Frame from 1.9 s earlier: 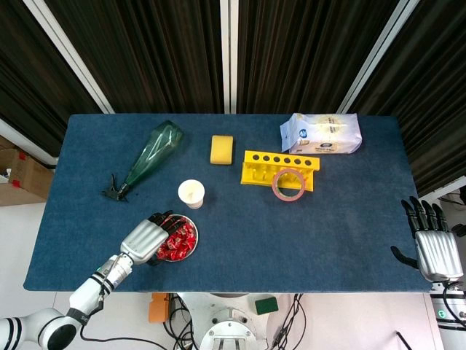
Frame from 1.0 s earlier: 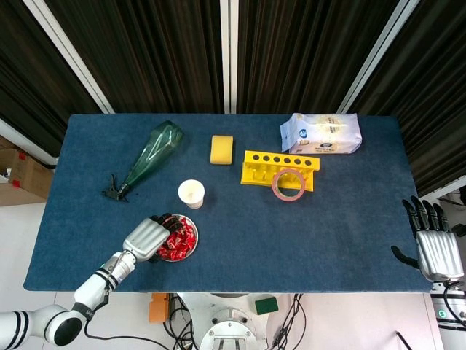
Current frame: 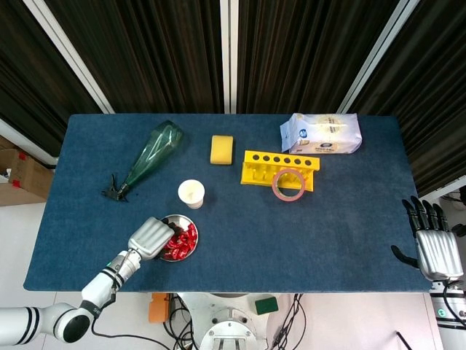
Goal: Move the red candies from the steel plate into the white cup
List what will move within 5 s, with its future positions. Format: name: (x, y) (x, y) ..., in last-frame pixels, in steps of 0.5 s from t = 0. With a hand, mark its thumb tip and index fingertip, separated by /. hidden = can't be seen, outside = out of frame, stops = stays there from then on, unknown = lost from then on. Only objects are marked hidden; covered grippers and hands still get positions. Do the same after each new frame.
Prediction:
red wrapped candy: (173, 238) (173, 238) (175, 238) (175, 230) (180, 210) (195, 192) (198, 194) (195, 197) stops
red wrapped candy: (173, 242) (173, 242) (175, 240) (175, 235) stops
left robot hand: (164, 254)/(180, 232) (167, 252)/(181, 233) (171, 248)/(183, 231) (173, 238)/(181, 224) (180, 216)/(186, 204) (195, 197)/(200, 186) (196, 192)/(203, 179) (176, 199)/(187, 177) (146, 225)/(158, 196) (159, 230)/(172, 205) (165, 224)/(173, 203)

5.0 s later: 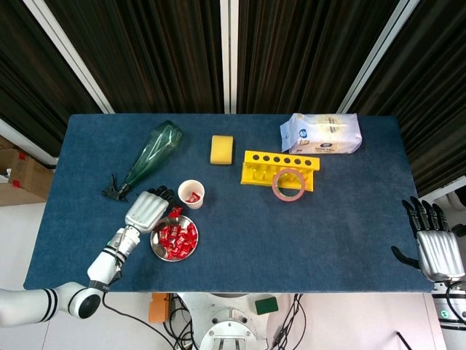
red wrapped candy: (175, 212) (175, 212) (173, 212) (168, 206) (166, 188) (185, 190) (192, 194) stops
left robot hand: (165, 224)/(173, 203) (170, 219)/(179, 205) (171, 217)/(179, 203) (168, 210)/(175, 198) (166, 193)/(170, 184) (183, 195)/(189, 183) (166, 217)/(174, 195) (164, 248)/(173, 225) (172, 254)/(187, 229) (175, 254)/(189, 227) (175, 252)/(185, 230)

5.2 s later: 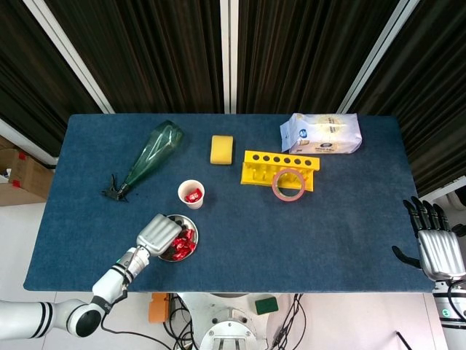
red wrapped candy: (176, 241) (175, 240) (173, 233) (180, 208) (191, 195) stops
left robot hand: (174, 250)/(183, 232) (171, 249)/(182, 230) (170, 242)/(181, 225) (178, 216)/(184, 200) (190, 203)/(195, 187) (192, 201)/(197, 187) (196, 196)/(202, 185) (175, 217)/(183, 201) (170, 254)/(183, 227) (171, 254)/(183, 226) (163, 253)/(176, 229)

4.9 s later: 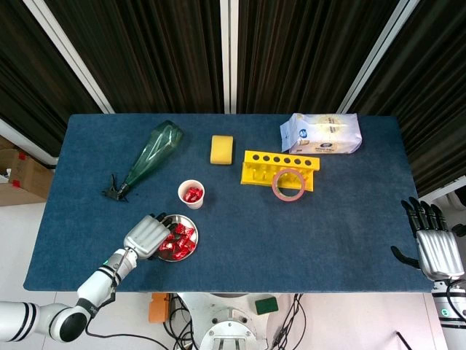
red wrapped candy: (169, 236) (168, 238) (169, 241) (170, 241) (171, 237) (175, 220) (183, 188) (187, 186) (192, 190) stops
left robot hand: (164, 253)/(176, 227) (162, 252)/(177, 236) (163, 248)/(175, 238) (164, 246)/(175, 238) (165, 244)/(175, 234) (170, 229)/(180, 214) (179, 199)/(187, 180) (186, 195)/(192, 177) (194, 195)/(198, 183) (194, 196)/(204, 173) (167, 220)/(174, 203)

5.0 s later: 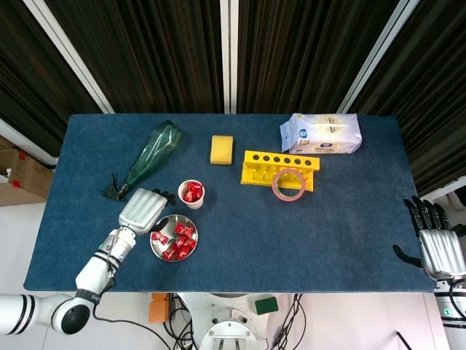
red wrapped candy: (185, 230) (185, 230) hidden hidden (182, 244) (181, 244) (182, 237) (188, 208) (189, 193) (188, 194) (188, 197)
left robot hand: (167, 220)/(174, 203) (166, 251)/(178, 225) (172, 261)/(194, 233) (174, 259)/(193, 235) (178, 252)/(189, 236) (178, 250)/(186, 237) (181, 243)/(186, 231) (183, 216)/(191, 201) (185, 199)/(191, 185) (177, 204)/(184, 187) (162, 228)/(170, 206)

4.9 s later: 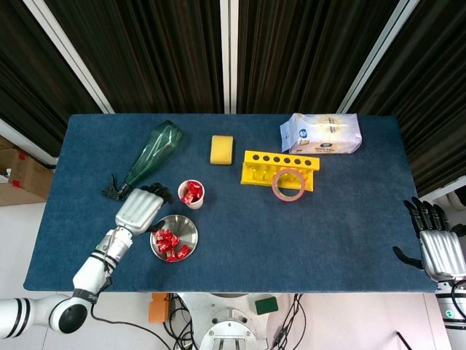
red wrapped candy: (164, 246) (164, 246) (164, 246) (166, 245) (170, 244) (171, 244) (173, 245) (175, 242) (175, 239) (177, 217) (188, 195)
left robot hand: (163, 222)/(171, 201) (156, 249)/(165, 224) (157, 248)/(165, 230) (158, 249)/(167, 231) (161, 249)/(170, 230) (164, 250)/(173, 230) (167, 250)/(174, 231) (169, 248)/(175, 231) (170, 246)/(175, 230) (170, 226)/(175, 211) (181, 203)/(186, 187)

